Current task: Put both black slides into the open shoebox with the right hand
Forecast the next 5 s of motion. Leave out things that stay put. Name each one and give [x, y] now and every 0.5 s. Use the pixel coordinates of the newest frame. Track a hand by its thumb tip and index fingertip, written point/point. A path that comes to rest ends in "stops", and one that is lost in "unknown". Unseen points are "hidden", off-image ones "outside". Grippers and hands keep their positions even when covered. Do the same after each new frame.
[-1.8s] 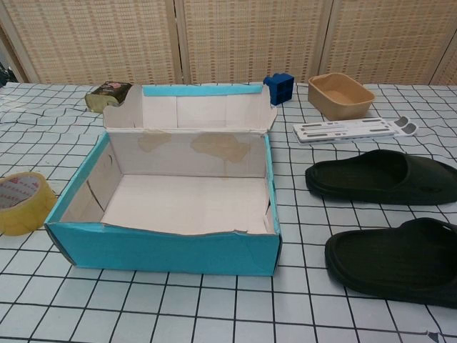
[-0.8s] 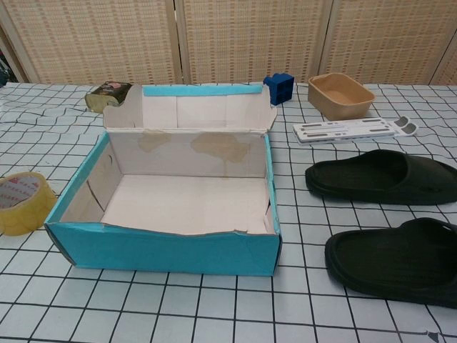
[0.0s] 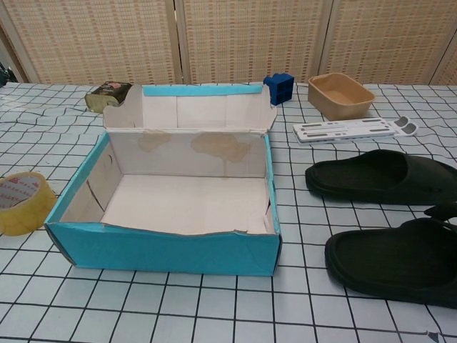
black slide sandal: [423, 263] [422, 267] [434, 244] [436, 166] [347, 131] [221, 159] [194, 193] [188, 201] [181, 214] [189, 217] [195, 217]
turquoise shoebox: [174, 187] [174, 187] [174, 187] [174, 187] [174, 187] [174, 187] [177, 189] [176, 190] [171, 193] [177, 192] [182, 191]
right robot hand: [456, 275]/[424, 212] [456, 289]/[410, 222] outside outside [326, 174]/[283, 93] [258, 194]/[218, 116] [223, 223]/[186, 156] [206, 228]/[176, 166] [203, 236]/[171, 183] [218, 222]/[184, 151] [295, 194]/[259, 112]

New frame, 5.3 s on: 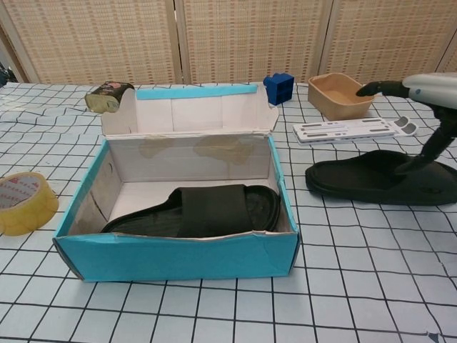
black slide sandal: [388, 179] [388, 179] [388, 178] [398, 147] [361, 101] [270, 85] [196, 120] [170, 139] [172, 159] [178, 159] [178, 158]
right robot hand: [395, 171]/[356, 94] [443, 198]/[402, 130] [419, 203]/[388, 149] [422, 173]/[396, 120] [386, 136]/[364, 63] [299, 125]/[279, 38] [232, 153]/[208, 78] [205, 169]/[182, 99] [205, 186]/[179, 118] [212, 189]/[184, 109] [190, 192]/[172, 112]

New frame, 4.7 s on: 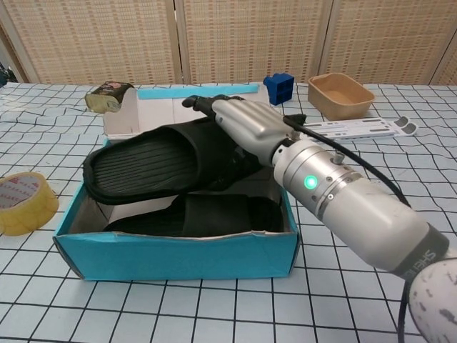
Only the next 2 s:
black slide sandal: [197, 221] [197, 221] [207, 241] [226, 244] [250, 231]
black slide sandal: [178, 158] [178, 158] [185, 188] [204, 200] [228, 192]
turquoise shoebox: [183, 191] [183, 191] [190, 206] [210, 208] [237, 199]
right robot hand: [205, 187]/[183, 104] [180, 195]/[165, 117] [189, 192]/[176, 155] [208, 187]/[194, 171] [231, 182]/[216, 164]

